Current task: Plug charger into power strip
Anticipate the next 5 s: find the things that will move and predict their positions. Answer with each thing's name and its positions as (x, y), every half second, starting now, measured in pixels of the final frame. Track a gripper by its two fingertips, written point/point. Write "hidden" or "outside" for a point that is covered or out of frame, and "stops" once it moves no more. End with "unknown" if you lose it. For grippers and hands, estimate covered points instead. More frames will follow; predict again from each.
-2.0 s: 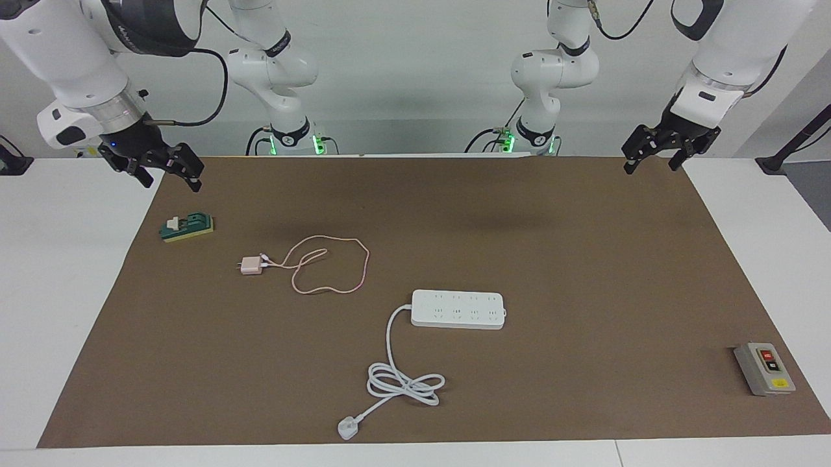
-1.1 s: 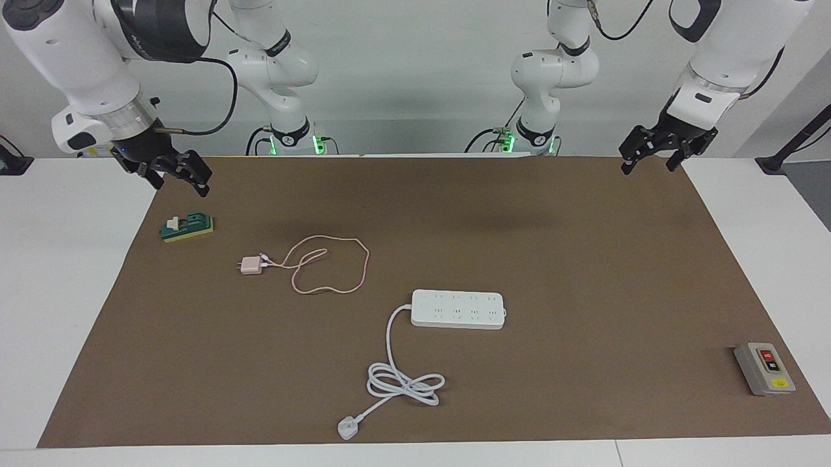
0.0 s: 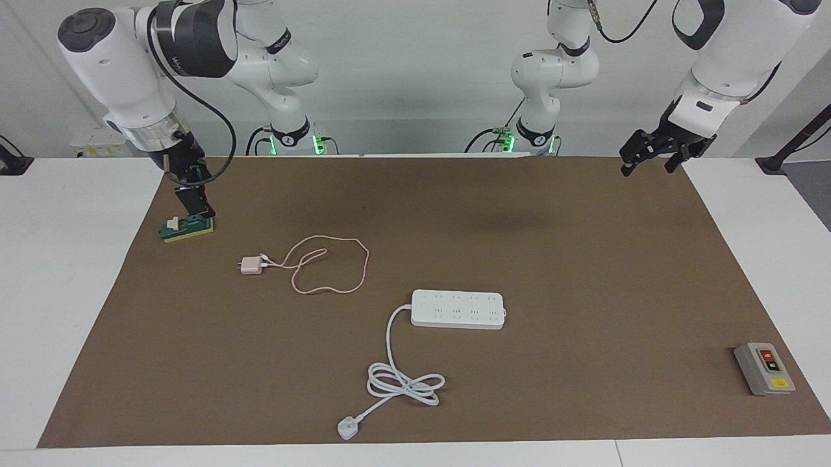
robot's left gripper: (627, 173)/(667, 169) (623, 168)/(663, 165) (604, 178)/(643, 176) (582, 188)/(619, 187) (580, 191)/(610, 191) (589, 186)/(606, 191) (576, 181)/(583, 198) (550, 176)/(548, 204) (529, 180)/(518, 208) (503, 161)/(492, 190) (489, 158)/(480, 187)
robot's right gripper: (209, 182)/(210, 215) (219, 190)/(208, 222) (218, 202)/(206, 233) (223, 220)/(212, 249) (223, 224)/(212, 252) (241, 231)/(236, 255) (244, 245)/(238, 270) (248, 248)/(242, 274) stops

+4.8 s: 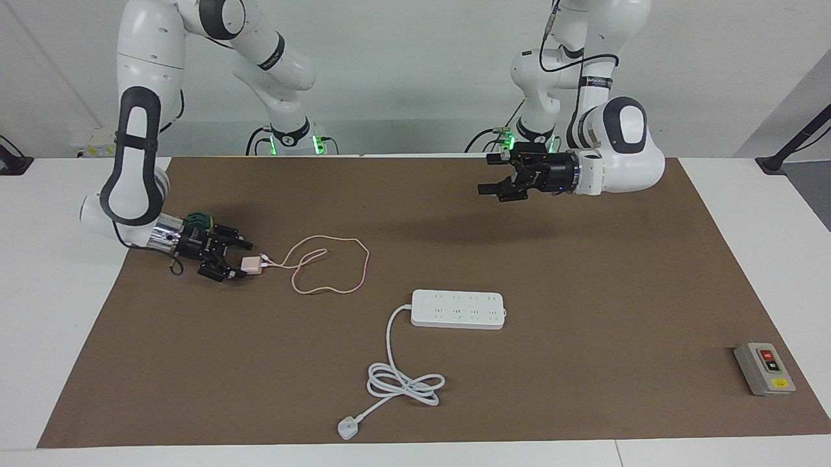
pink charger with cable: (251, 265) (251, 265) (251, 265) (251, 265) (252, 262) (251, 263) (250, 264) (264, 261) (278, 257) (313, 253) (375, 246)
robot's left gripper: (491, 161)/(482, 189) (483, 158)/(475, 187) (472, 168)/(465, 195) (472, 171)/(464, 198) (470, 179)/(463, 206) (467, 192)/(459, 216) (450, 194)/(443, 218) (438, 194)/(431, 216) (433, 205)/(427, 226) (431, 212)/(426, 233) (435, 214)/(429, 235)
robot's right gripper: (253, 249)/(247, 275) (253, 249)/(248, 275) (254, 250)/(249, 275) (254, 251)/(250, 274) (255, 253)/(252, 271) (255, 256)/(252, 270) (252, 259)/(248, 273) (253, 257)/(249, 272) (281, 249)/(277, 266) (335, 246)/(331, 264) (376, 239)/(373, 257)

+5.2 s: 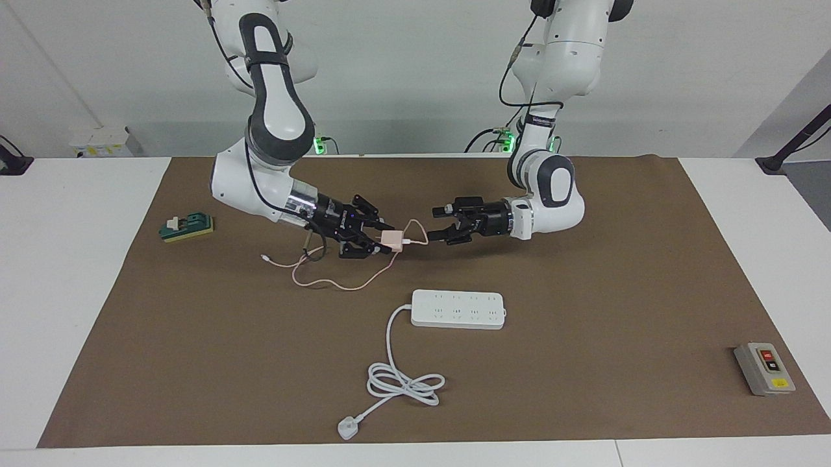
pink charger with cable: (392, 240) (414, 234) (427, 228) stops
robot's right gripper: (392, 232)/(390, 250) (417, 225)/(414, 242) (429, 221)/(426, 237) stops

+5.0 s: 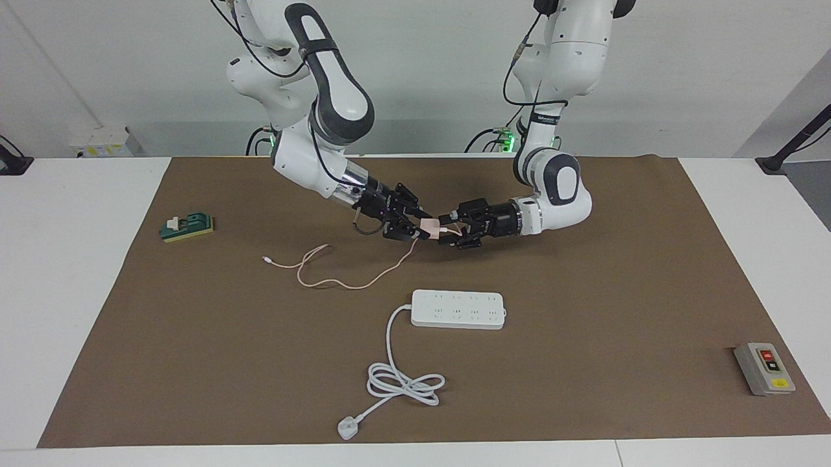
robot's right gripper: (431, 221)/(429, 236) (430, 221)/(429, 236) (430, 221)/(429, 236) (430, 221)/(429, 236) (430, 221)/(429, 237) (430, 221)/(429, 237) (430, 222)/(429, 237) (430, 222)/(429, 237) (426, 213)/(422, 243) (414, 219)/(410, 249) (362, 231)/(364, 259)

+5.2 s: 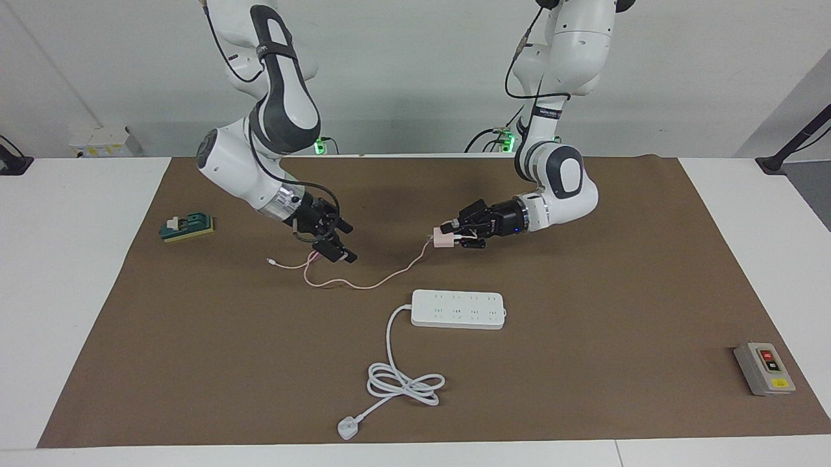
pink charger with cable: (444, 237) (463, 249) (486, 253) (521, 244) (560, 219) (595, 192) (611, 173) (616, 168) (619, 177) (635, 175) (638, 182)
robot's left gripper: (448, 234)/(448, 243) (468, 245)/(471, 253) (481, 248)/(487, 255) (515, 241)/(523, 248) (550, 221)/(561, 227) (587, 190)/(599, 193) (600, 161)/(613, 159) (606, 167)/(619, 165) (611, 177)/(623, 174) (634, 175)/(643, 169) (636, 181)/(640, 173)
robot's right gripper: (330, 235)/(337, 259) (289, 236)/(308, 254) (242, 227)/(276, 236) (223, 205)/(263, 204) (224, 195)/(264, 194) (212, 184)/(253, 184) (205, 191)/(248, 190) (195, 191)/(239, 191) (166, 190)/(210, 190) (159, 189)/(203, 190) (159, 189)/(203, 189)

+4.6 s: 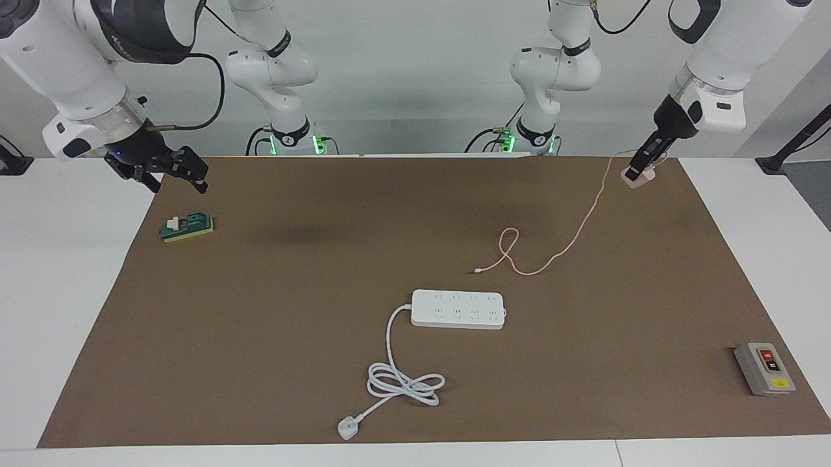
pink charger with cable: (638, 175) (638, 183) (622, 202) (569, 235) (522, 258) (501, 272) (497, 287) (495, 294) stops
robot's left gripper: (632, 176)/(640, 170) (638, 182)/(641, 173) (623, 212)/(619, 201) (552, 255)/(548, 243) (512, 263)/(509, 251) (501, 279)/(499, 267) (494, 296)/(493, 284) stops

